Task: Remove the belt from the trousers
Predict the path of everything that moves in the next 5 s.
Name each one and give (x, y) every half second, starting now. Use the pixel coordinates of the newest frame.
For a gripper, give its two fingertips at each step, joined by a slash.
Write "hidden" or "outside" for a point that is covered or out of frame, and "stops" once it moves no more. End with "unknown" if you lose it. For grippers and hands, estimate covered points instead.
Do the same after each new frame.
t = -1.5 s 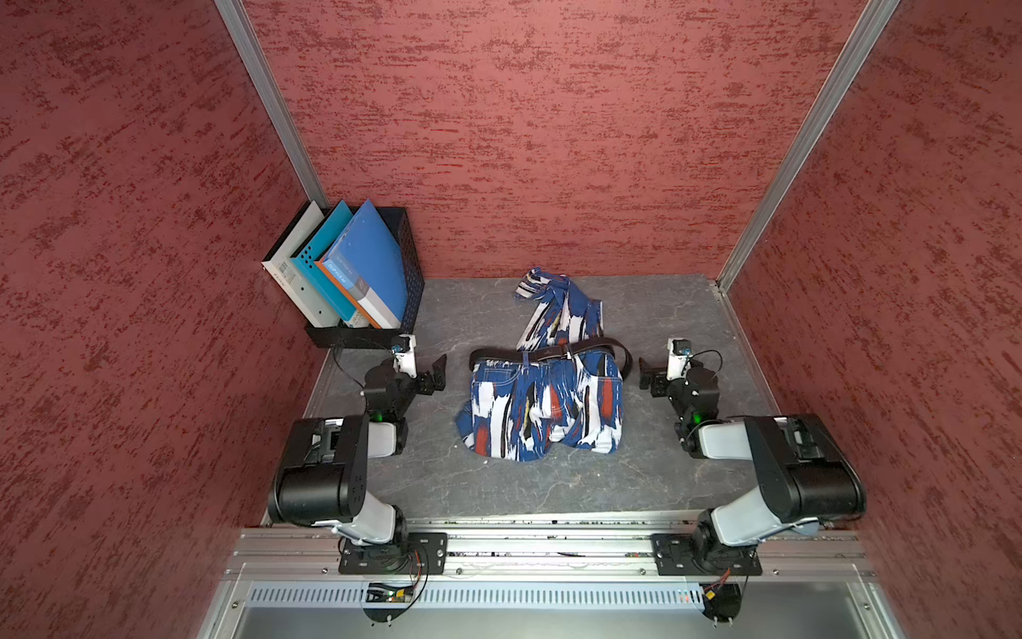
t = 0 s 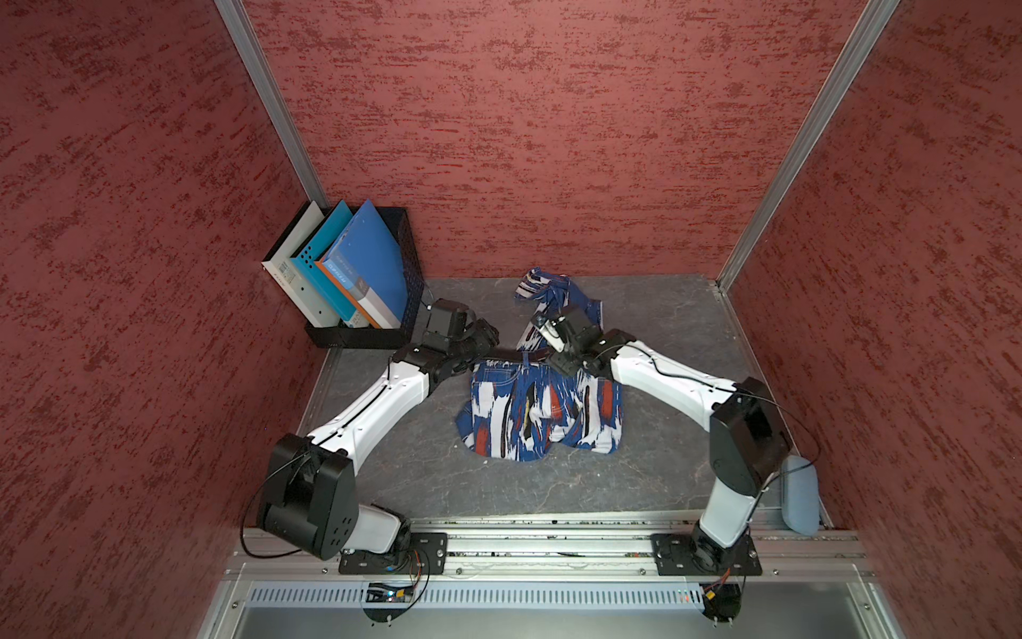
robot's left gripper: (475, 349)/(496, 332) (455, 372)/(473, 350) (451, 361)/(470, 340) (454, 338)/(473, 317) (499, 358)/(509, 342) (504, 364)/(510, 352) (511, 353)/(516, 344) (521, 342)/(521, 341) (526, 350)/(526, 349) stops
robot's right gripper: (557, 357)/(576, 333) (546, 361)/(562, 336) (543, 364)/(556, 345) (558, 364)/(558, 363) (575, 366)/(575, 365) (568, 362)/(569, 362) (565, 357)/(565, 357) (558, 365)/(571, 354) (559, 351)/(572, 337) (556, 363)/(566, 347) (560, 365)/(567, 352)

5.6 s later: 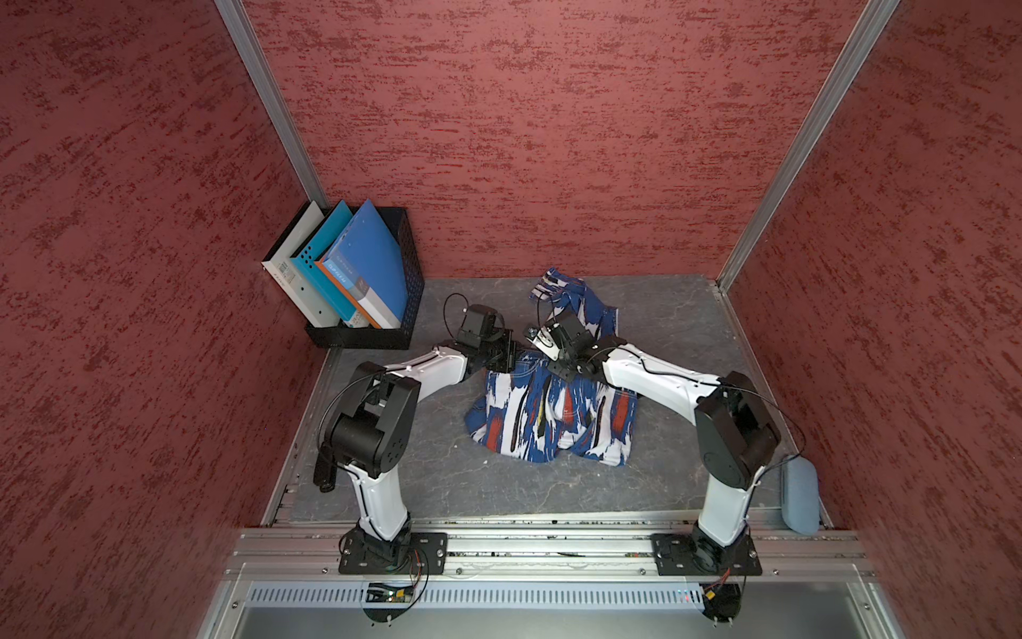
blue patterned trousers: (556, 382) (556, 380) (543, 375) (537, 375) (521, 372) (507, 372) (493, 376) (495, 378) (527, 371) (554, 374) (554, 374)
dark leather belt: (567, 361) (565, 360) (552, 355) (545, 355) (521, 345) (502, 341) (481, 338) (484, 337) (544, 327) (581, 339) (581, 339)
robot's left gripper: (524, 349)/(525, 348) (523, 346)/(523, 344) (503, 328)/(503, 327) (493, 328)/(493, 327) (462, 317)/(462, 316) (434, 314)/(434, 313) (409, 335)/(409, 334) (388, 330)/(387, 328) (394, 327)/(390, 302) (496, 305)/(504, 290) (521, 331)/(523, 330)
robot's right gripper: (559, 355)/(560, 353) (558, 354)/(559, 353) (542, 343)/(542, 342) (536, 342)/(537, 341) (525, 335)/(526, 335) (520, 334)/(520, 333) (513, 336)/(514, 336) (508, 335)/(508, 335) (584, 340)/(584, 340) (587, 351)/(588, 351) (588, 351)/(589, 351)

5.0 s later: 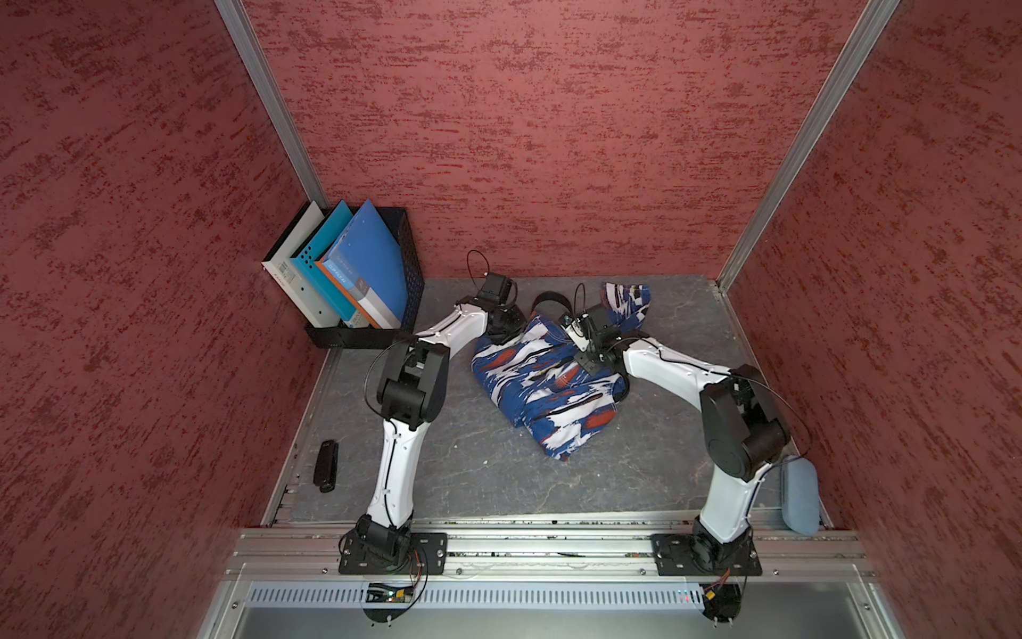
blue patterned trousers: (554, 374) (567, 403) stops
dark leather belt: (581, 339) (570, 356) stops
robot's left gripper: (521, 331)/(523, 330) (512, 388)/(513, 387) (502, 325)/(510, 316) (529, 331)/(534, 323) (537, 334)/(541, 325) (539, 334)/(542, 326) (542, 326)/(547, 318) (542, 333)/(547, 324) (546, 328)/(550, 319) stops

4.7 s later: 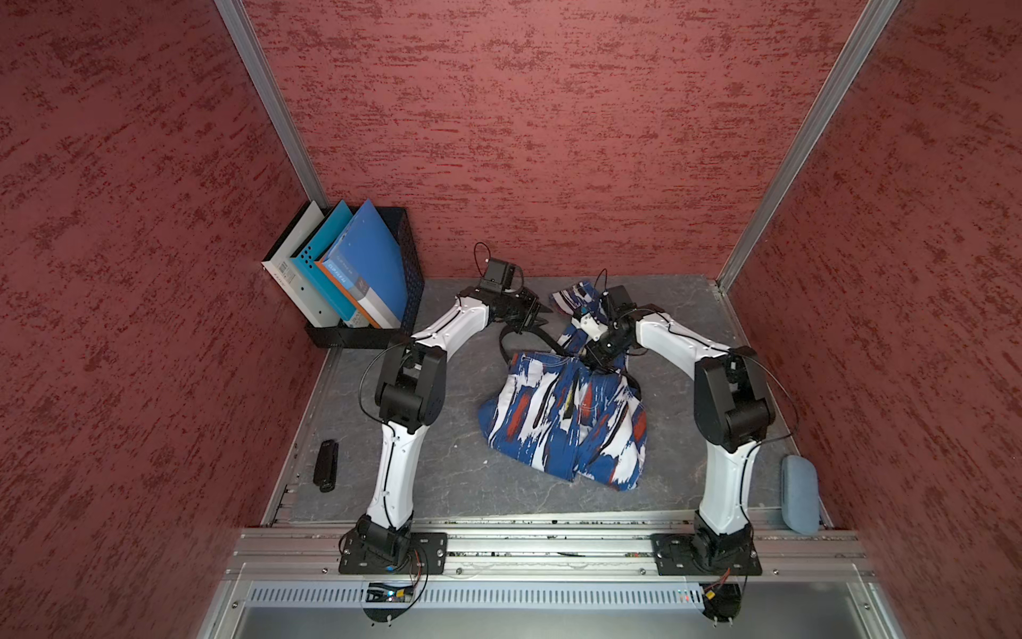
dark leather belt: (570, 358) (570, 358) (572, 359) (575, 359) (575, 359) (575, 359) (575, 359) (575, 359) (572, 354) (563, 336) (572, 337)
robot's left gripper: (548, 321)/(553, 312) (549, 321)/(553, 312) (550, 319)/(555, 310) (552, 323)/(556, 314) (560, 344)/(565, 335) (552, 352)/(559, 344) (563, 349)/(570, 341) (568, 354)/(574, 348) (568, 350)/(568, 350) (558, 305)/(558, 304) (526, 280)/(526, 279)
robot's right gripper: (588, 359)/(591, 356) (583, 360)/(588, 357) (590, 363)/(593, 360) (590, 364)/(593, 362) (590, 364)/(593, 362) (590, 364)/(593, 362) (590, 364)/(593, 362) (590, 364)/(593, 362) (591, 362)/(594, 360) (582, 328)/(585, 326) (563, 308)/(566, 305)

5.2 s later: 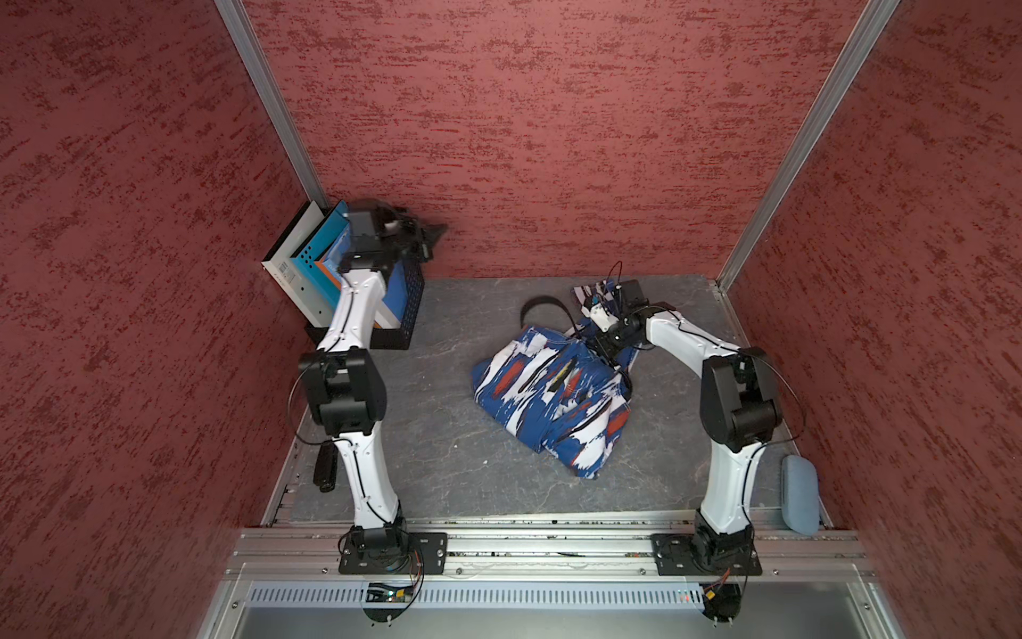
blue patterned trousers: (557, 393) (564, 395) (564, 395) (560, 414) (550, 424) stops
dark leather belt: (578, 342) (586, 345) (586, 345) (573, 358) (561, 365) (557, 367) stops
robot's left gripper: (450, 227)/(450, 226) (476, 228)/(477, 219) (540, 343)/(540, 343) (522, 387)/(523, 387) (538, 346)/(548, 340) (540, 354)/(549, 346) (545, 343)/(553, 335) (547, 343)/(548, 342) (542, 340)/(542, 339) stops
robot's right gripper: (592, 346)/(595, 344) (600, 357)/(603, 355) (598, 356)/(601, 354) (590, 355)/(593, 353) (577, 369)/(580, 367) (571, 360)/(574, 358) (574, 356)/(577, 353) (571, 354)/(580, 347) (564, 354)/(573, 347) (558, 369)/(566, 363) (559, 367)/(567, 360)

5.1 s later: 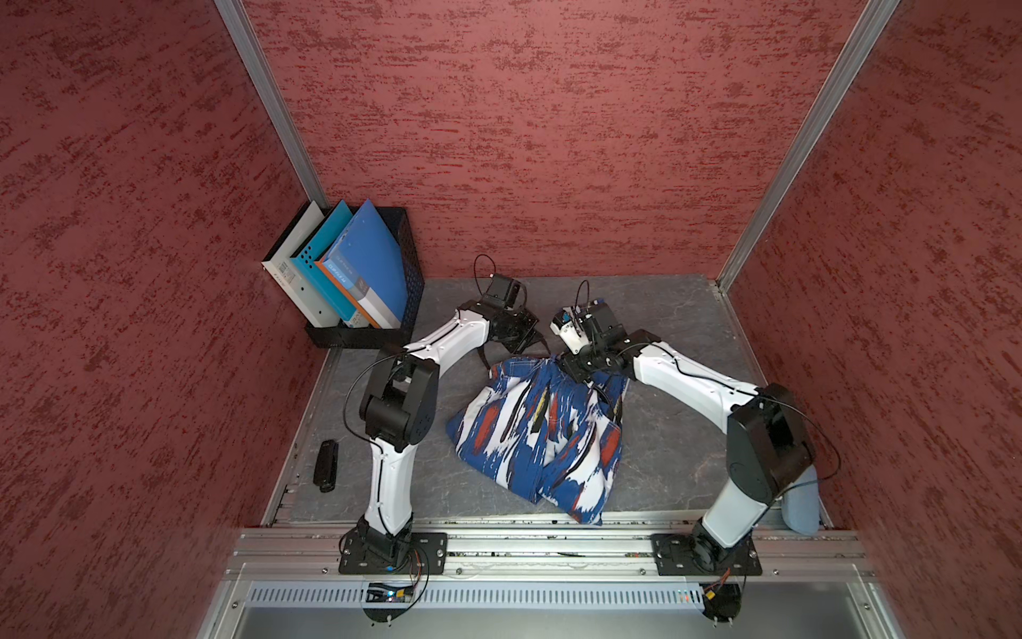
blue patterned trousers: (543, 427) (543, 427) (543, 427) (543, 427) (541, 424) (537, 413) (532, 399) (525, 402) (519, 396) (499, 396) (481, 391)
dark leather belt: (552, 367) (552, 367) (552, 367) (552, 367) (550, 362) (541, 348) (532, 334) (514, 333) (494, 325) (454, 329) (422, 331)
robot's left gripper: (541, 337)/(541, 337) (540, 338)/(541, 337) (540, 338)/(540, 337) (539, 338)/(540, 337) (538, 334)/(539, 333) (533, 304)/(533, 303) (518, 282)/(519, 281) (481, 285)/(481, 283) (457, 280)/(458, 278) (382, 275)/(382, 273) (414, 286)/(414, 284)
robot's right gripper: (560, 366)/(568, 360) (560, 364)/(565, 361) (558, 364)/(565, 359) (560, 363)/(563, 361) (559, 360)/(561, 358) (551, 337)/(553, 336) (546, 324)/(548, 323) (534, 324)/(535, 323) (525, 318)/(526, 317) (559, 356)/(560, 356) (564, 362)/(567, 360)

